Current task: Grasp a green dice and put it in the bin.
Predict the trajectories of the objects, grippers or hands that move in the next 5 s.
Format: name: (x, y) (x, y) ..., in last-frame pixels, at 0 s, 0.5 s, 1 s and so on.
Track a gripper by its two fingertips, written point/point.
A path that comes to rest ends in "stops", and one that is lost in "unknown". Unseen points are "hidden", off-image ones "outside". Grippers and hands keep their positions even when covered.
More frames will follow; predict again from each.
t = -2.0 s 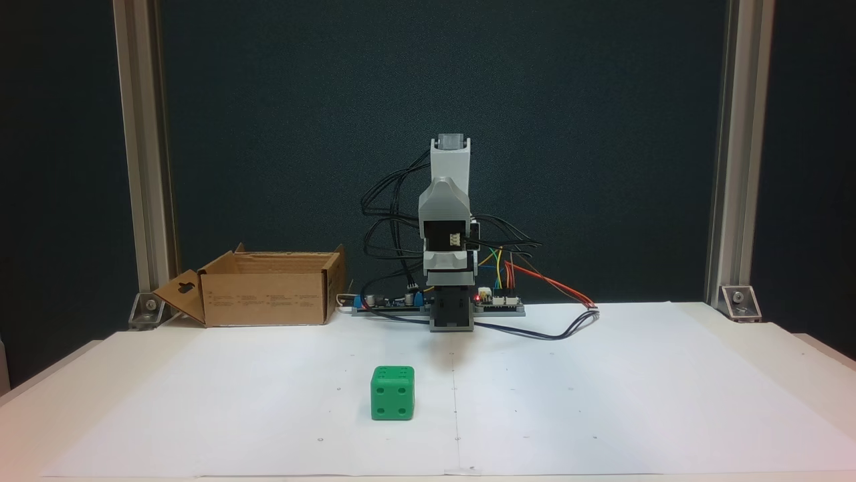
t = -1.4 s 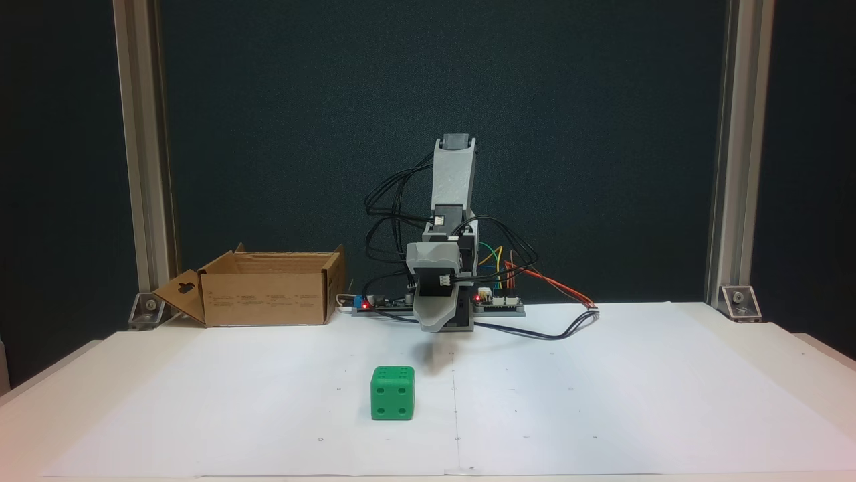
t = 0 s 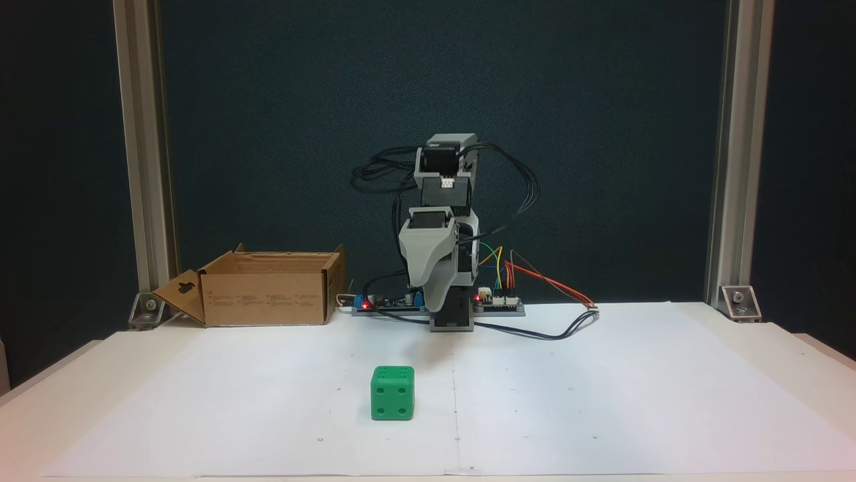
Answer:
grey robot gripper: (433, 309)/(436, 307) (385, 216)/(413, 237) (386, 235)/(407, 245) (371, 263)/(392, 263) (363, 283)/(382, 278) (371, 298)/(383, 288) (374, 314)/(386, 302) (367, 331)/(388, 316) (374, 345)/(393, 330) (380, 368)/(398, 348) (380, 393)/(397, 368)

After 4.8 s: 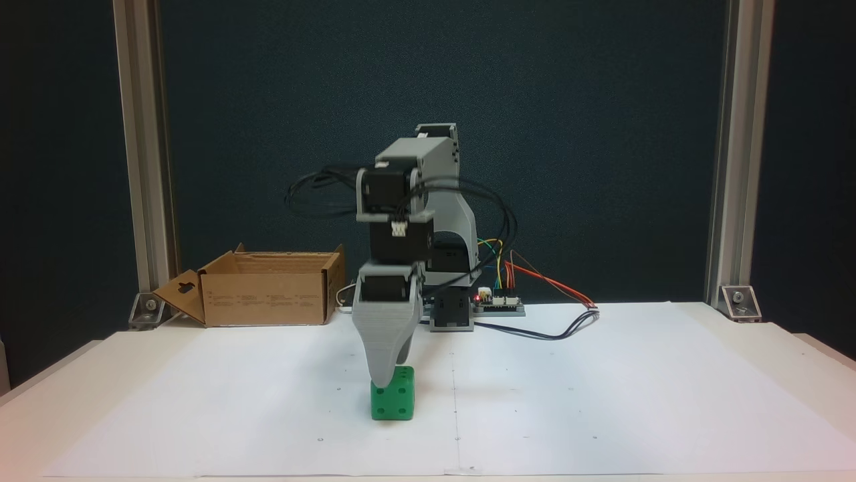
green dice: (392, 392) (392, 392) (392, 392) (392, 392) (392, 391) (390, 342) (366, 246) (306, 221) (267, 248) hidden hidden
grey robot gripper: (381, 386)/(399, 361) (378, 404)/(395, 378) (376, 420)/(393, 393) (377, 426)/(391, 398) (379, 422)/(391, 396) (375, 370)/(390, 351) (343, 264)/(368, 261) (280, 230)/(317, 237) (244, 253)/(285, 257) (234, 267)/(281, 270) (229, 262)/(286, 269)

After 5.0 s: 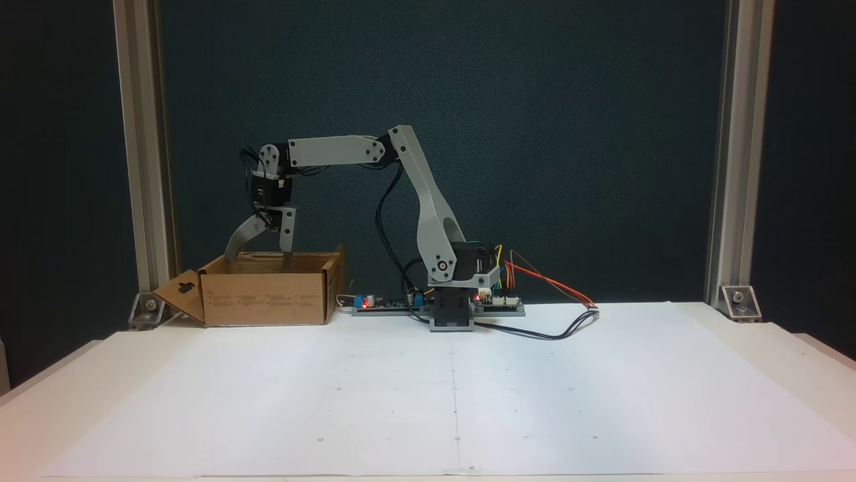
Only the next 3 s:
grey robot gripper: (229, 262)/(286, 269) (196, 170)/(248, 211) (335, 166)/(361, 222) (435, 225)/(433, 284) (443, 266)/(437, 331) (443, 234)/(440, 304) (443, 201)/(442, 278)

